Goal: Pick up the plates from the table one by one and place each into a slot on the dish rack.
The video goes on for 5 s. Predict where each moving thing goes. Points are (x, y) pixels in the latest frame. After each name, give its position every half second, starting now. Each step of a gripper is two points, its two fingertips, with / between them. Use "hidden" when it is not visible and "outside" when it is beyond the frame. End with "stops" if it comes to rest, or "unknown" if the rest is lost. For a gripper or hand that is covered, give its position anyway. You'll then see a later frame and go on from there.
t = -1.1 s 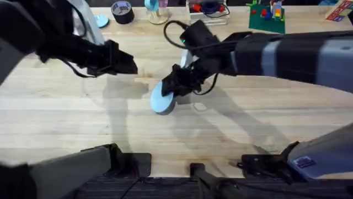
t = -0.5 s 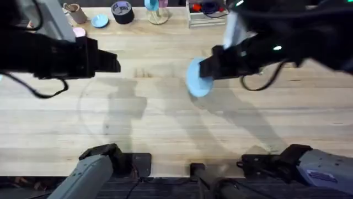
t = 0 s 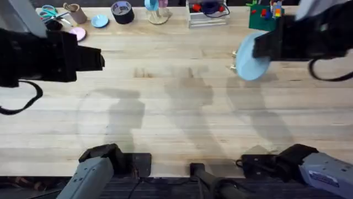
light blue plate: (254, 56) (299, 36) (322, 26) (326, 25) (328, 24) (324, 22) (320, 23) (311, 23) (299, 23) (284, 29) (270, 34)
robot's left gripper: (99, 60)/(99, 60) (82, 60)/(115, 61) (83, 71)/(119, 70) (85, 77)/(121, 76) stops
robot's right gripper: (259, 54)/(259, 54) (307, 35)/(307, 35) (332, 23)/(333, 23) (347, 22)/(347, 22) (337, 23)/(337, 23) (336, 19)/(336, 19) (332, 19)/(332, 19) (324, 19)/(324, 19) (308, 19)/(308, 19) (291, 23)/(291, 23) (274, 27)/(274, 27)

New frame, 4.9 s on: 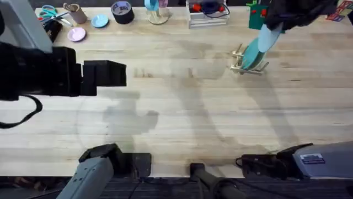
light blue plate: (271, 33) (264, 36) (258, 40) (253, 43) (249, 48) (248, 50) (246, 52) stops
robot's right gripper: (277, 27)/(277, 27) (267, 29)/(267, 29) (262, 32)/(262, 32) (258, 37)/(258, 37) (252, 44)/(252, 44) (250, 46)/(250, 46) (250, 46)/(250, 46) (249, 47)/(249, 47) (246, 50)/(247, 50) (244, 50)/(249, 50) (247, 46)/(253, 46)

